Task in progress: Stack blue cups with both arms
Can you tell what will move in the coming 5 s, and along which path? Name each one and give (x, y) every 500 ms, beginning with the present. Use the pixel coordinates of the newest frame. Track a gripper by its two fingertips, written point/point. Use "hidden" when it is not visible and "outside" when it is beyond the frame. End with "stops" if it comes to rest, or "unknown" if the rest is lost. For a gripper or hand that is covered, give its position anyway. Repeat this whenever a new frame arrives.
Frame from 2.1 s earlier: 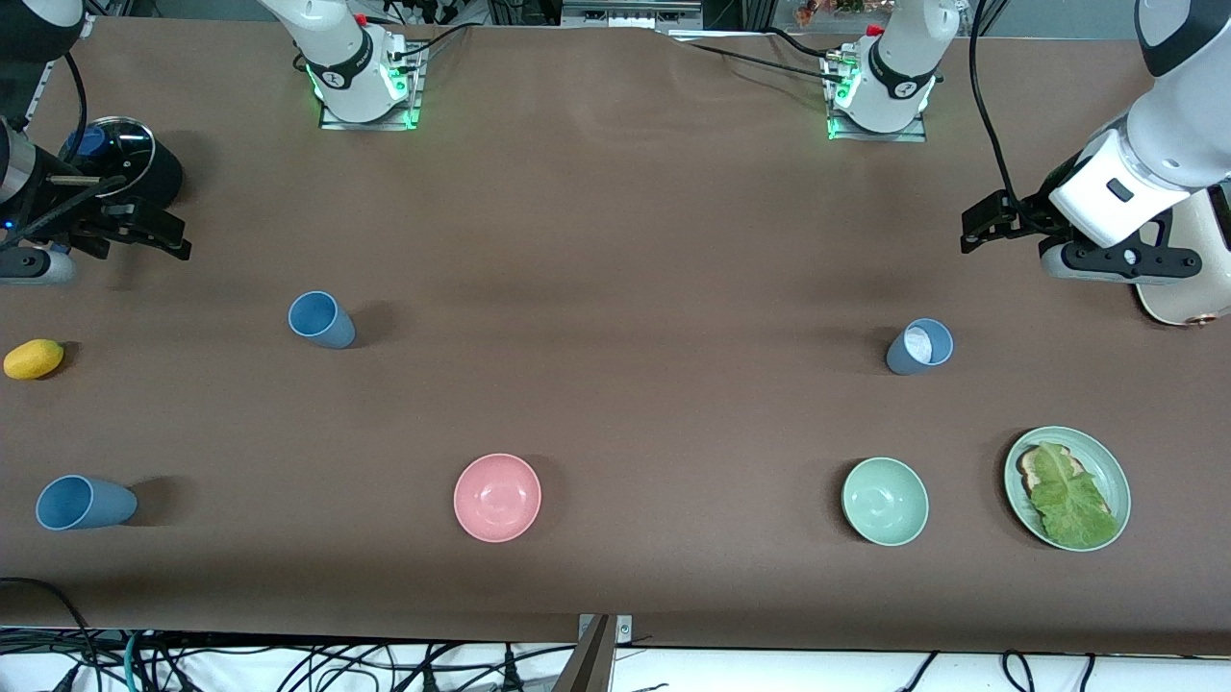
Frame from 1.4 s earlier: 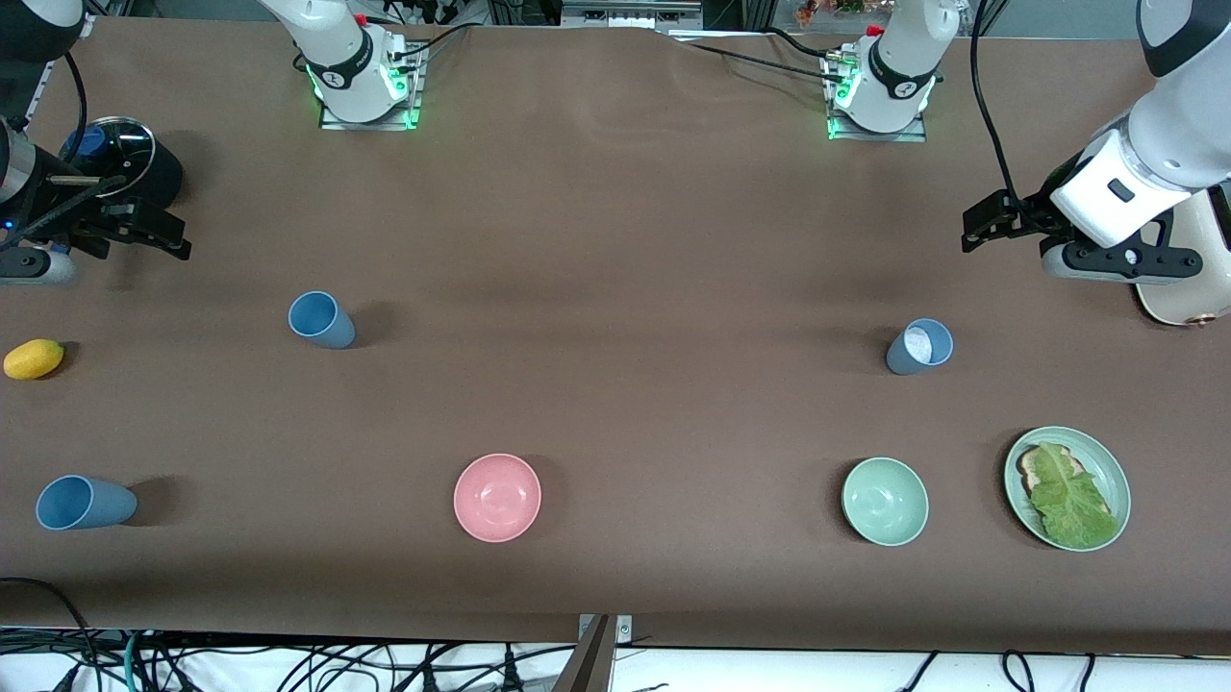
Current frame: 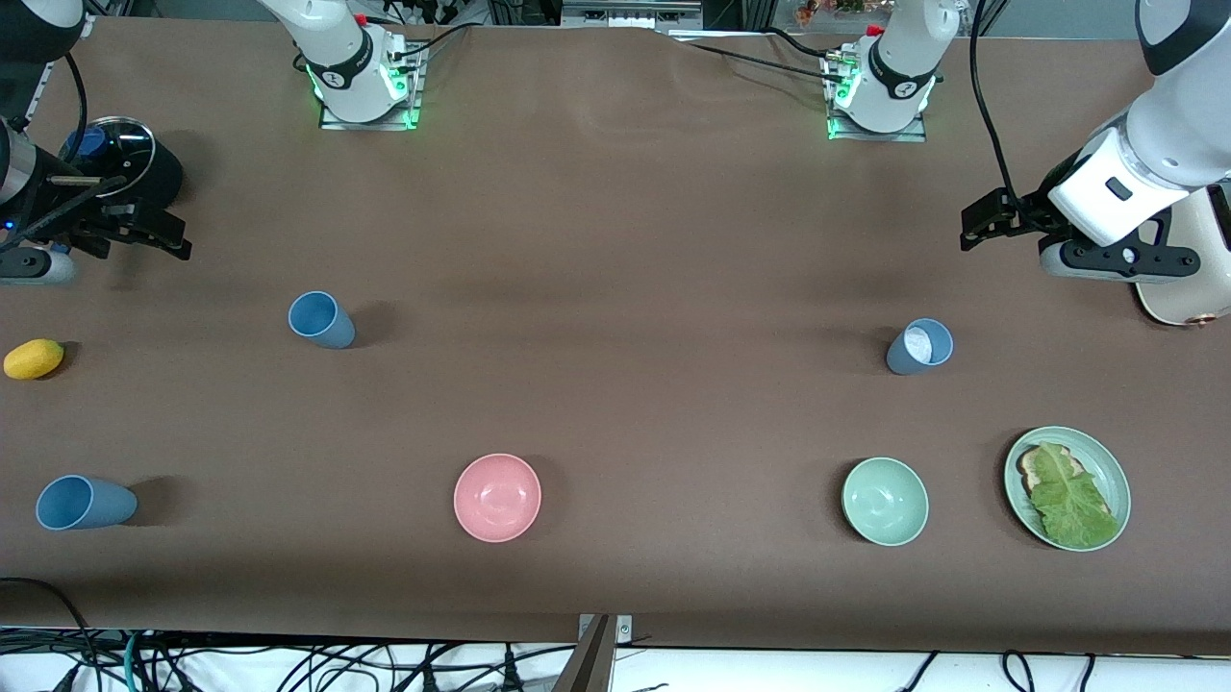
pale blue cup: (919, 346) (919, 346) (919, 346) (919, 346) (919, 346) (912, 345) (905, 345) (896, 344) (791, 330) (700, 303) (686, 310)
robot's left gripper: (966, 242)/(1037, 248) (966, 242)/(1037, 248) (965, 242)/(1037, 248) (981, 254)/(1051, 257) (941, 311)/(1003, 314) (920, 344)/(971, 353) (935, 348)/(950, 352) (912, 349)/(915, 350) (807, 336)/(810, 337) (717, 308)/(720, 309) (698, 316)/(701, 317)
robot's right gripper: (110, 252)/(185, 253) (110, 252)/(185, 253) (110, 252)/(185, 253) (110, 251)/(185, 253) (129, 254)/(199, 255) (166, 286)/(227, 288) (215, 303)/(270, 304) (242, 302)/(294, 303) (253, 306)/(304, 305) (276, 310)/(306, 309) (287, 316)/(291, 316)

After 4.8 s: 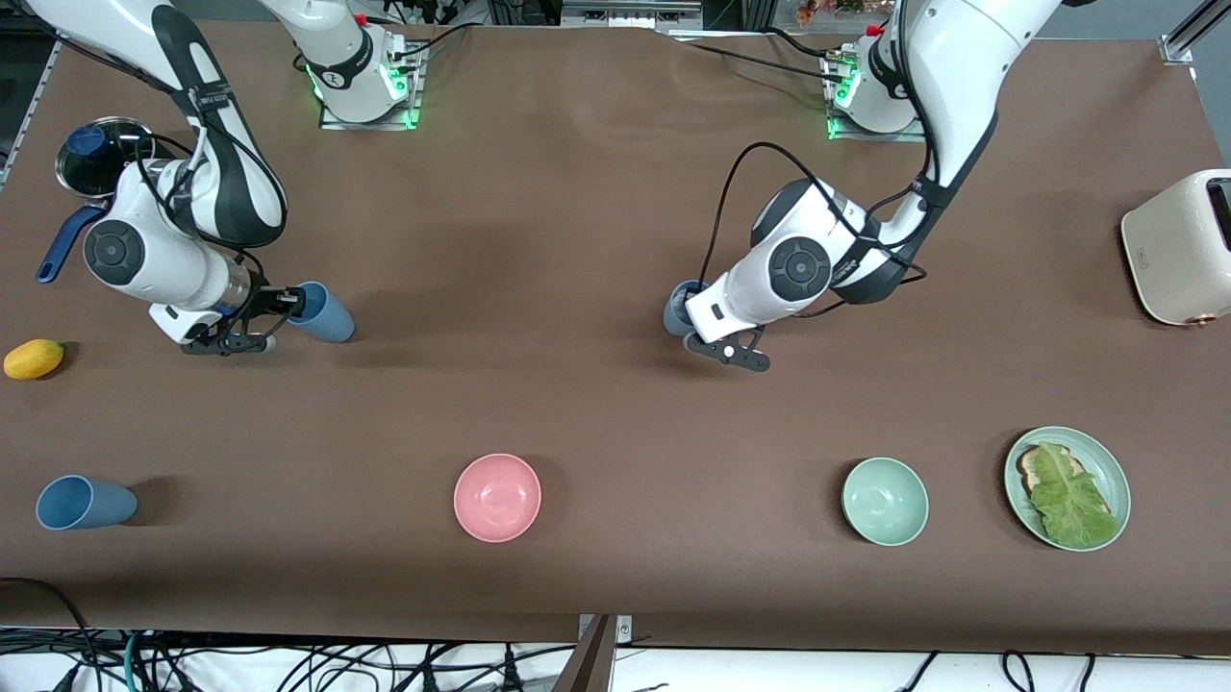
blue cup: (321, 311) (319, 319) (418, 303) (520, 286) (622, 269) (659, 271) (681, 276) (678, 282) (680, 289) (682, 298) (683, 302)
robot's left gripper: (705, 314)/(708, 315) (690, 321)/(713, 329) (751, 321)/(809, 334) (854, 277)/(923, 284) (982, 256)/(1055, 265) (996, 251)/(1068, 257) (1017, 244)/(1092, 250) stops
robot's right gripper: (289, 312)/(296, 312) (291, 317)/(294, 317) (343, 316)/(346, 316) (457, 293)/(461, 294) (602, 257)/(605, 259) (655, 257)/(658, 259) (663, 258)/(666, 260) (659, 264)/(662, 266) (662, 273)/(665, 275) (655, 275)/(667, 284) (628, 278)/(670, 312)

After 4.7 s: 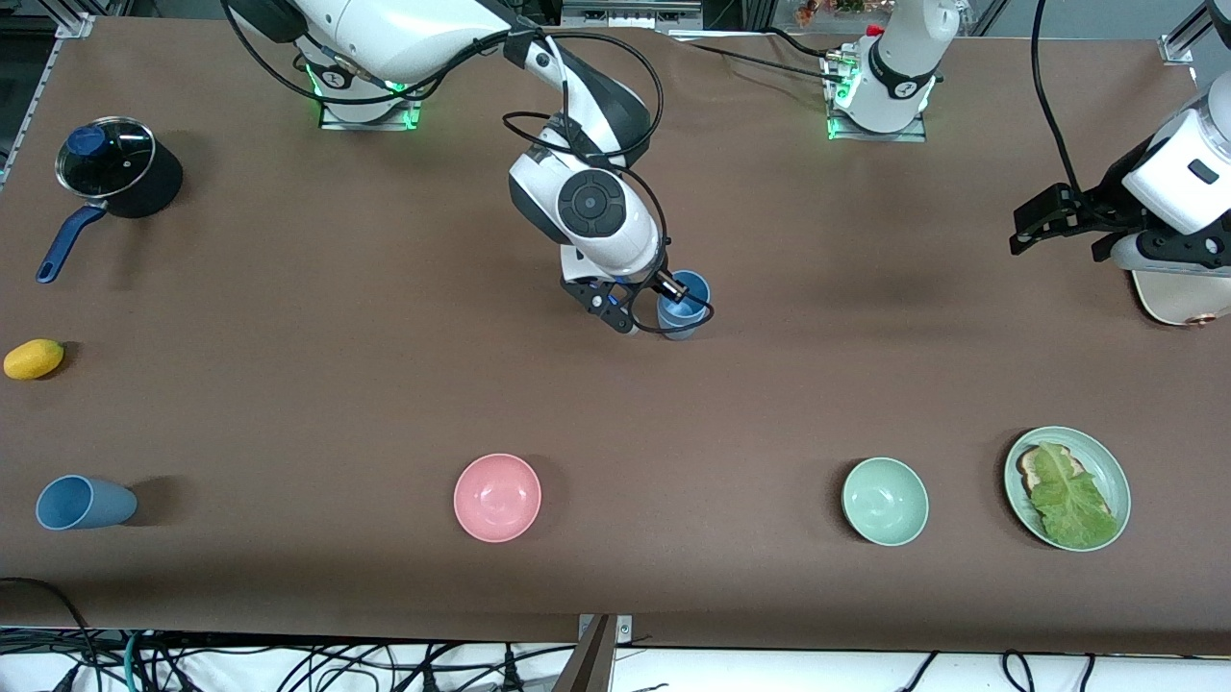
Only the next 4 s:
robot's right gripper: (646, 274)/(670, 292) (604, 287)/(646, 324) (484, 290)/(537, 320) (366, 301)/(427, 320) (204, 287)/(271, 293) (115, 237)/(193, 242) (113, 242)/(190, 245) (114, 256)/(191, 259) (113, 258)/(190, 261)

